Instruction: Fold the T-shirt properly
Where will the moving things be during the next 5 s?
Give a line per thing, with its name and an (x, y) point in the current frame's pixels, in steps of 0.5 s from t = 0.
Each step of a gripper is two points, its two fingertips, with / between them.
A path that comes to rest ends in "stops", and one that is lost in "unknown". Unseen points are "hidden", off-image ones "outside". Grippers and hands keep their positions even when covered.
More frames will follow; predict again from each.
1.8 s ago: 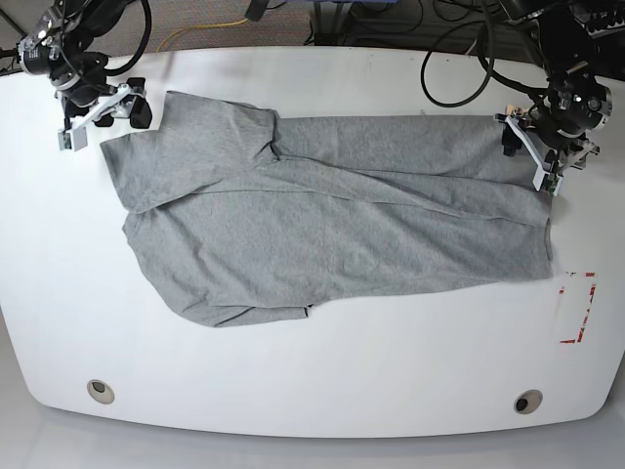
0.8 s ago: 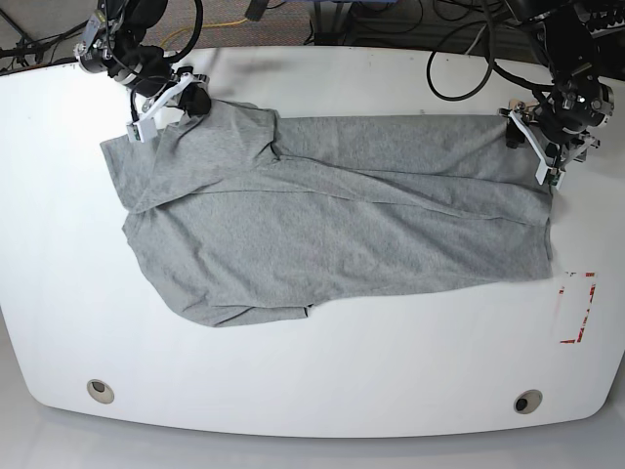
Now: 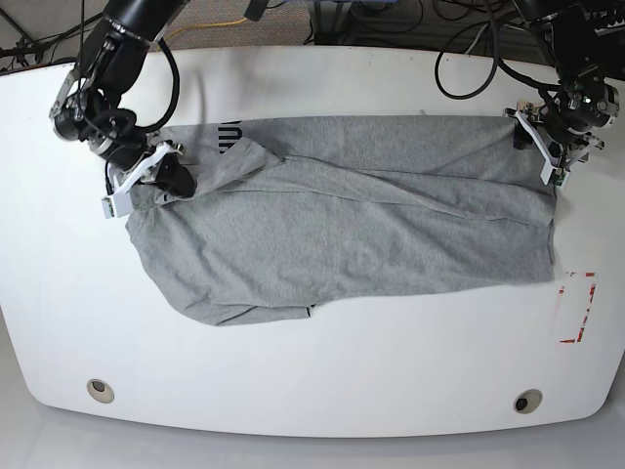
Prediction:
grey T-shirt with black lettering: (331, 213) (332, 213) (332, 213) (332, 209) (332, 186) (328, 151) stops
robot's left gripper: (549, 160)/(521, 151) (552, 159)/(525, 151) (552, 159)/(524, 150) (546, 156)/(528, 151) (539, 129)/(537, 129) (555, 110)/(531, 98) (570, 159)/(542, 147) (572, 215)/(542, 206) (560, 226)/(533, 221) (565, 240)/(539, 238) (581, 247)/(550, 252)
robot's right gripper: (187, 193)/(187, 193) (151, 197)/(126, 196) (120, 160)/(91, 159) (130, 152)/(128, 152) (127, 117)/(124, 118) (123, 93)/(94, 94) (120, 150)/(79, 152) (143, 217)/(109, 221) (170, 253)/(140, 254) (201, 263)/(172, 264) (201, 261)/(200, 261)

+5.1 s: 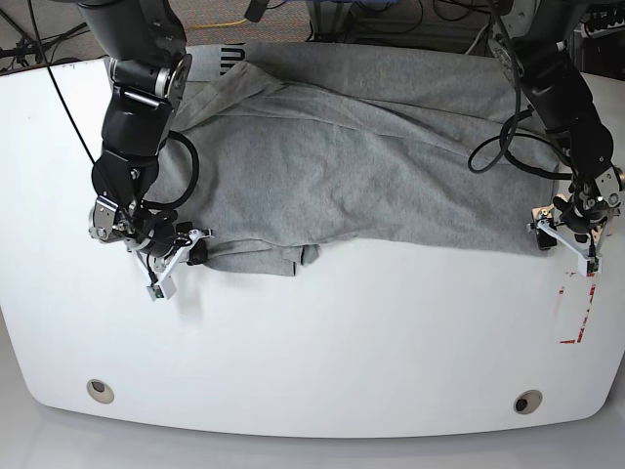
grey T-shirt with black lettering: (328, 151) (328, 153) (331, 174) (333, 187) (328, 173) (322, 156) (320, 152) stops
robot's left gripper: (580, 246)/(549, 252) (555, 254)/(524, 258) (542, 266)/(541, 266) (554, 277)/(553, 277) (556, 228)/(555, 228) (549, 191)/(537, 187) (583, 229)/(551, 220) (532, 209)/(502, 197) (530, 182)/(501, 171) (528, 183)/(499, 171) (526, 186)/(497, 175)
robot's right gripper: (201, 261)/(200, 261) (195, 262)/(194, 262) (185, 278)/(184, 278) (151, 284)/(150, 284) (144, 217)/(143, 217) (166, 145)/(147, 149) (159, 175)/(117, 181) (197, 222)/(157, 230) (212, 225)/(179, 231) (180, 222)/(179, 222) (143, 191)/(141, 191)

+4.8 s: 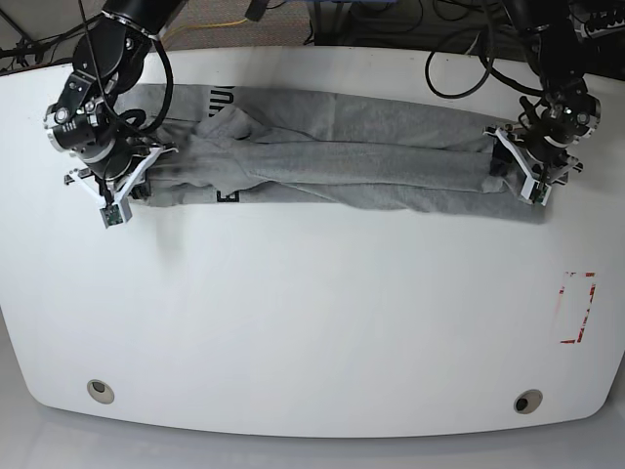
grey T-shirt with black lettering: (322, 149) (323, 149) (324, 149) (327, 149) (325, 149) (328, 150) (330, 150) (333, 149) (303, 149) (280, 150) (276, 150)
robot's left gripper: (525, 186)/(496, 175) (527, 187)/(499, 177) (529, 189)/(501, 178) (535, 184)/(506, 176) (593, 184)/(556, 186) (570, 165)/(534, 165) (551, 173)/(520, 172) (526, 167)/(524, 167) (464, 182)/(462, 180) (382, 177)/(380, 175) (352, 178)/(342, 165)
robot's right gripper: (147, 204)/(145, 204) (132, 170)/(110, 171) (132, 174)/(99, 175) (168, 168)/(146, 163) (154, 168)/(133, 163) (161, 170)/(139, 166) stops

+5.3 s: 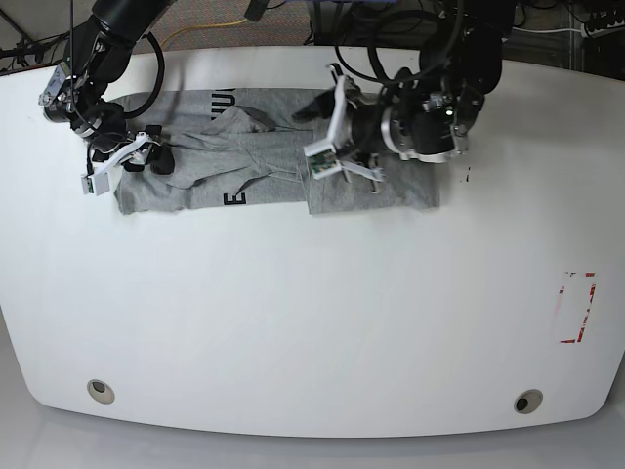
grey T-shirt with black lettering: (273, 150) (273, 150) (272, 150) (272, 150) (279, 148) (287, 157) (321, 160) (331, 159) stops
robot's left gripper: (318, 160)/(304, 132) (383, 208)/(363, 185) (429, 173)/(412, 159) (428, 167)/(414, 155) (429, 165)/(415, 153) (427, 165)/(413, 153) (407, 161)/(394, 148) (408, 161)/(395, 148) (408, 161)/(394, 148) (452, 190)/(434, 182) (536, 190)/(519, 186)
robot's right gripper: (165, 174)/(141, 170) (151, 183)/(125, 181) (124, 184)/(93, 175) (147, 180)/(120, 169) (178, 163)/(172, 162) (172, 185)/(165, 185) (274, 193)/(267, 196) (329, 183)/(320, 189) (354, 174)/(316, 199) (398, 147)/(365, 181) (325, 158)/(291, 188)

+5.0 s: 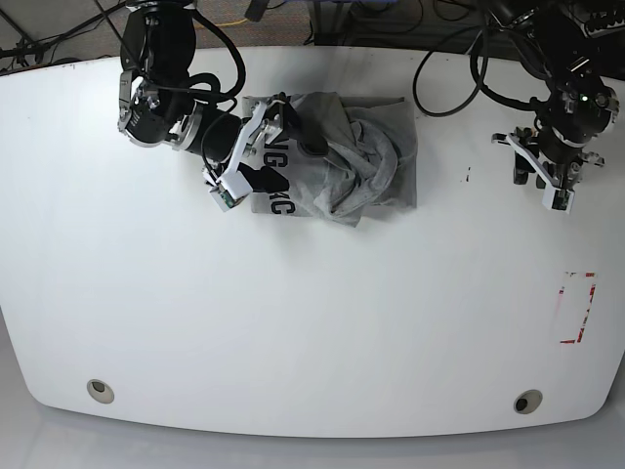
grey T-shirt with black lettering: (332, 156) (332, 155) (335, 155) (337, 154) (336, 154) (340, 154) (363, 157) (376, 159) (413, 167) (441, 163) (444, 161)
robot's left gripper: (536, 190)/(519, 186) (570, 182)/(552, 179) (576, 177)/(559, 175) (559, 172)/(542, 168) (425, 173)/(409, 161) (400, 157)/(385, 145) (459, 205)/(444, 193) (420, 162)/(405, 149) (445, 178)/(430, 167) (488, 224)/(471, 214) (453, 194)/(420, 179)
robot's right gripper: (325, 158)/(291, 188) (353, 104)/(324, 136) (421, 110)/(402, 156) (335, 150)/(303, 188) (279, 208)/(262, 221) (285, 197)/(274, 206) (288, 191)/(277, 201) (300, 174)/(290, 186) (340, 148)/(331, 160) (423, 121)/(416, 135) (339, 170)/(328, 183)

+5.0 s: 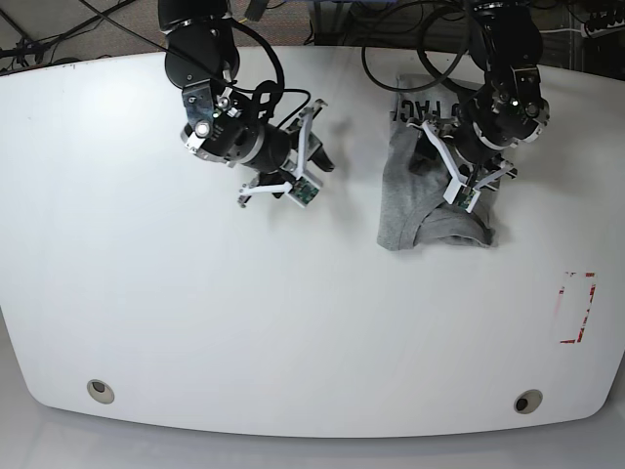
grey T-shirt with black lettering: (444, 161) (483, 193) (552, 185) (607, 178) stops
robot's left gripper: (453, 194)/(420, 179) (490, 199)/(460, 195) (618, 187)/(590, 184) outside/(597, 225) (567, 261)/(531, 256) (479, 188)/(440, 180) (464, 67)/(424, 58) outside outside outside (437, 9)/(421, 8)
robot's right gripper: (339, 170)/(328, 183) (281, 189)/(268, 200) (259, 191)/(245, 201) (258, 196)/(244, 206) (205, 232)/(190, 238) (144, 189)/(130, 191) (146, 84)/(133, 85) outside outside outside (232, 11)/(221, 11)

